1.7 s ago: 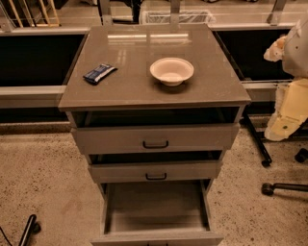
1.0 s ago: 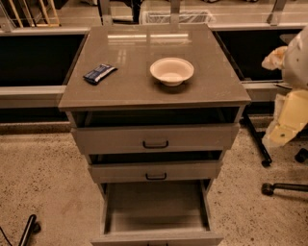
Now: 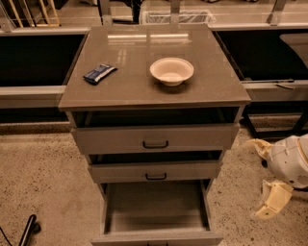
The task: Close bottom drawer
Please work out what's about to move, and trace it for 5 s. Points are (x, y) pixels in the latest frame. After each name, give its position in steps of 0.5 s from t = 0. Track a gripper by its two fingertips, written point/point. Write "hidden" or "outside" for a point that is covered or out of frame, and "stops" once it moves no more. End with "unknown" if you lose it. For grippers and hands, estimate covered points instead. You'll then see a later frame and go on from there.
white robot gripper with yellow fingers: (243, 145)/(252, 216) (222, 157)/(231, 225) (205, 169)/(214, 236) (196, 179)/(204, 244) (196, 183)/(202, 244) (193, 193)/(199, 244) (190, 203)/(196, 244) (188, 214)/(193, 244) (187, 226)/(188, 244) (186, 236)/(185, 244) (183, 243)/(184, 244)

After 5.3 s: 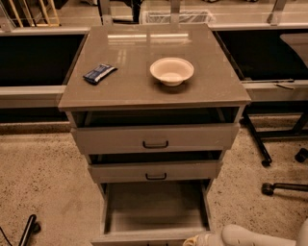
grey drawer with black handle: (157, 215) (157, 214) (157, 213) (156, 203) (156, 198) (156, 198) (156, 198) (156, 198) (156, 197) (156, 197) (156, 194)
white robot gripper with yellow fingers: (183, 244)/(183, 244) (183, 244)/(183, 244) (183, 243)/(184, 244) (183, 218)/(185, 244) (183, 210)/(187, 244) (177, 217)/(181, 243) (176, 223)/(176, 227) (177, 218)/(177, 222) (175, 215)/(175, 219) (174, 212)/(174, 221) (177, 204)/(177, 231)

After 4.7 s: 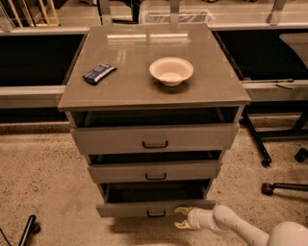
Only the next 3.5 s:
grey drawer with black handle: (156, 197) (156, 193) (155, 192) stops
white robot gripper with yellow fingers: (174, 211)/(175, 224) (179, 200)/(179, 235) (182, 198)/(182, 240) (183, 199)/(184, 239) (181, 198)/(182, 232) (179, 198)/(180, 224) (180, 195)/(180, 225) (184, 194)/(186, 233)

